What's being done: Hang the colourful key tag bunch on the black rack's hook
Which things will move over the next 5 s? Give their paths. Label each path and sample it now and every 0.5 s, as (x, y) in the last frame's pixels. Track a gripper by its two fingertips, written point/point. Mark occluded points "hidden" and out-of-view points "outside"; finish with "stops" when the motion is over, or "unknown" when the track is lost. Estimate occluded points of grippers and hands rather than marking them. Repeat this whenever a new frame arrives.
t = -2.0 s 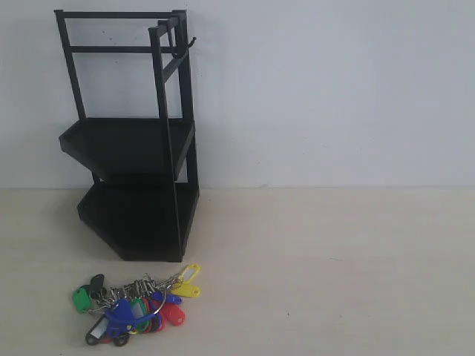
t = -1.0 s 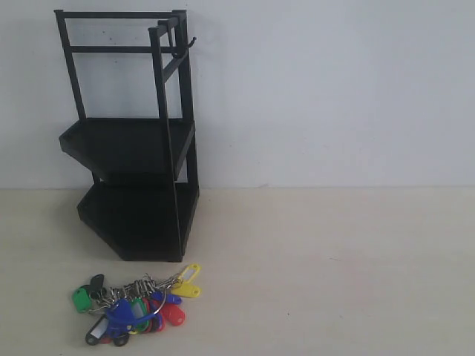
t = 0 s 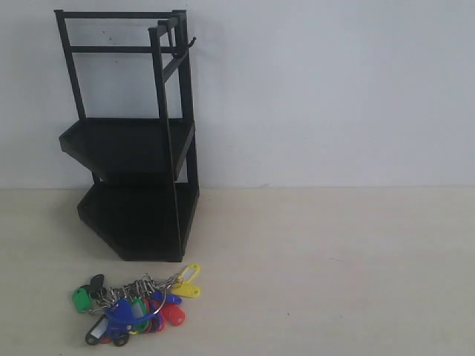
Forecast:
colourful key tag bunch: (137, 306) (137, 306) (137, 306) (137, 306) (137, 306) (137, 306) (141, 304) (130, 263) (215, 195) (255, 176) (307, 167)
robot's right gripper: outside outside (244, 207)/(244, 207) (172, 314)/(177, 280) (140, 338)/(143, 300) (137, 350)/(140, 309) (138, 333)/(138, 329) (111, 242)/(113, 238) (234, 124)/(238, 121) (288, 109)/(292, 106) (279, 112)/(283, 109)

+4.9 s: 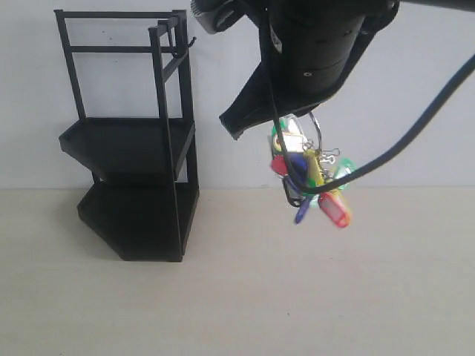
colourful key tag bunch: (309, 168) (298, 163) (307, 150) (302, 160) (281, 118) (230, 104) (227, 107) (219, 98) (213, 101) (208, 103) (202, 104)
robot's right gripper: (290, 108)/(294, 105) (282, 102)/(285, 99) (306, 74)/(310, 71) (318, 114)/(322, 113) (272, 66)/(276, 66) (232, 48)/(235, 47) (228, 55)/(232, 55) (222, 31)/(226, 31) (215, 50)/(218, 50) (206, 53)/(209, 53) (206, 53)/(209, 53)

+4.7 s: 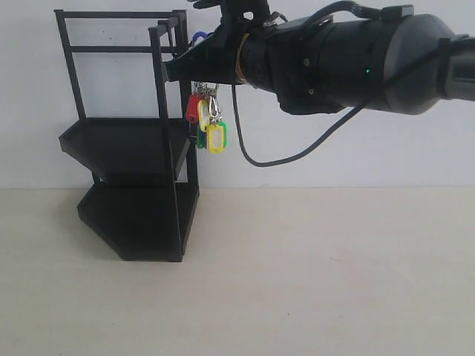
colourful key tag bunch: (206, 105) (200, 103) (195, 102) (190, 102) (185, 106) (182, 110) (183, 116) (184, 122) stops
robot's right gripper: (208, 53)/(211, 52) (206, 53)/(209, 53) (203, 45)/(206, 44) (188, 49)/(192, 48) (187, 52)/(191, 51) (212, 57)/(229, 56) (274, 94)/(274, 94) (321, 158)/(321, 158) (359, 146)/(359, 145) outside outside

